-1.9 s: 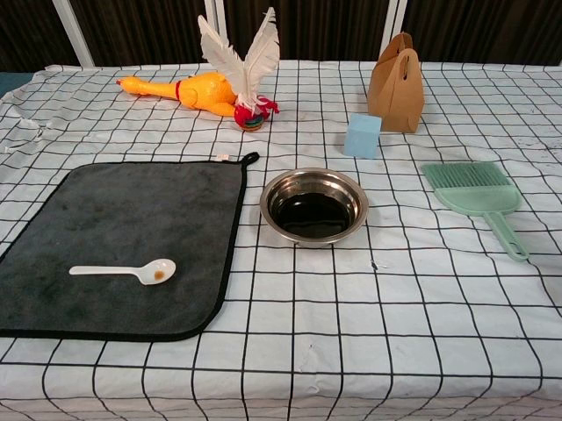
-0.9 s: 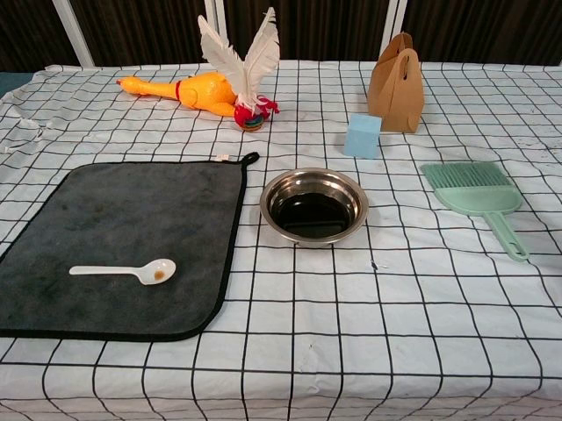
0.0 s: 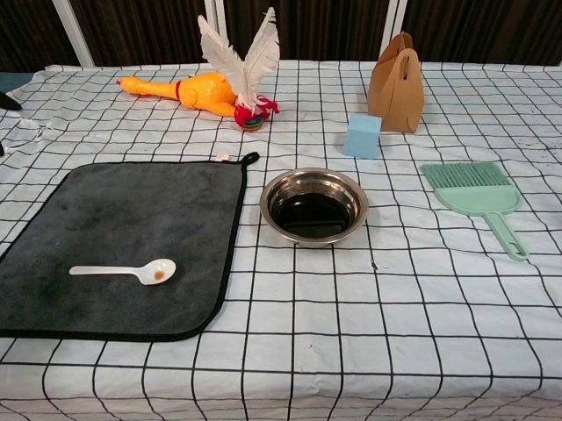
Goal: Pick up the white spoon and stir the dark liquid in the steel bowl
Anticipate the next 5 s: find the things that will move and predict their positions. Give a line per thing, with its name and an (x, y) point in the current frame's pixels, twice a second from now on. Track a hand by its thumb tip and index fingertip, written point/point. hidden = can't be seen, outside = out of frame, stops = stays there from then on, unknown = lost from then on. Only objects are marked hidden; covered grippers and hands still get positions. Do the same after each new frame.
white plastic spoon: (127, 271) (127, 271) (127, 271) (127, 271) (127, 271) (127, 271) (128, 271) (125, 273) (122, 271) (114, 249) (129, 159)
five-fingered robot hand: (2, 153)/(20, 108) (61, 262)/(97, 219) (93, 261)/(115, 234) (84, 269)/(103, 248) (81, 275)/(96, 258) (85, 276)/(98, 262) (87, 275)/(98, 264) (86, 271)/(97, 262) (84, 265)/(96, 256) (75, 243)/(86, 234) (88, 149)/(100, 140)

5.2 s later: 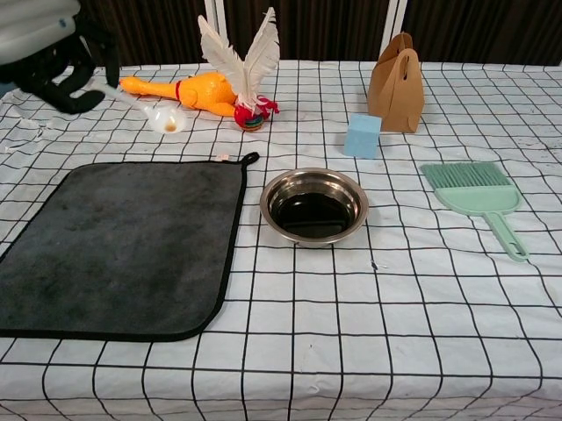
white plastic spoon: (142, 107) (256, 46) (323, 73) (340, 122) (334, 157) (331, 172) (341, 182) (350, 192) (343, 199) (322, 195) (314, 184)
five-fingered robot hand: (101, 95)/(113, 85) (227, 11)/(237, 1) (314, 28)/(329, 21) (339, 76)/(354, 71) (336, 118)/(352, 114) (335, 137)/(351, 134) (346, 147)/(362, 145) (359, 159)/(376, 159) (353, 167)/(370, 166) (328, 161)/(344, 159) (319, 148)/(335, 147)

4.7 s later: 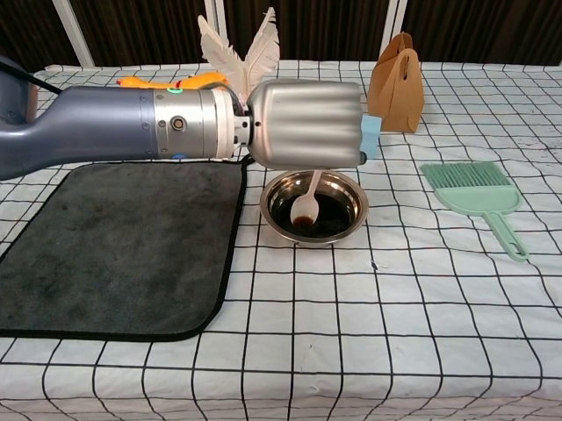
white plastic spoon: (312, 191) (316, 179) (332, 192) (341, 203) (312, 201) (314, 189) (345, 191) (346, 203) (321, 199) (302, 199) (302, 197)
five-fingered robot hand: (316, 155)/(333, 154) (321, 143)/(337, 142) (340, 159)/(357, 158) (351, 172)/(368, 171) (318, 165)/(335, 164) (318, 152)/(334, 151) (353, 157)/(370, 156) (356, 169)/(372, 169) (328, 161)/(345, 160) (308, 162)/(325, 162) (308, 161)/(325, 161)

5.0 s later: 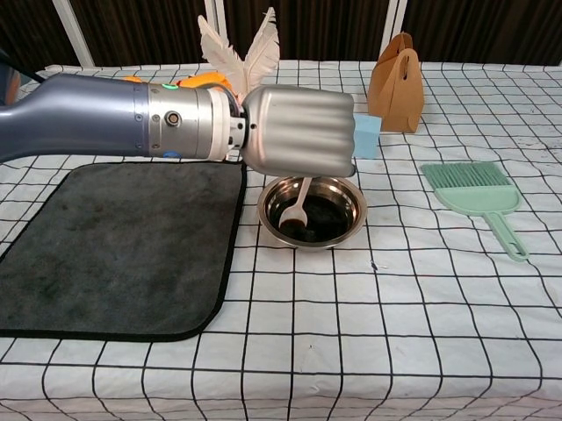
white plastic spoon: (302, 197) (313, 183) (335, 197) (351, 210) (319, 210) (303, 205) (316, 199) (327, 195) (323, 198) (316, 203) (313, 204)
five-fingered robot hand: (308, 161)/(325, 161) (322, 150)/(339, 150) (349, 169)/(365, 169) (369, 185)/(385, 186) (330, 182)/(347, 182) (312, 172)/(328, 173) (325, 167)/(341, 167) (335, 161)/(351, 162) (312, 159)/(366, 154) (282, 105)/(377, 69) outside

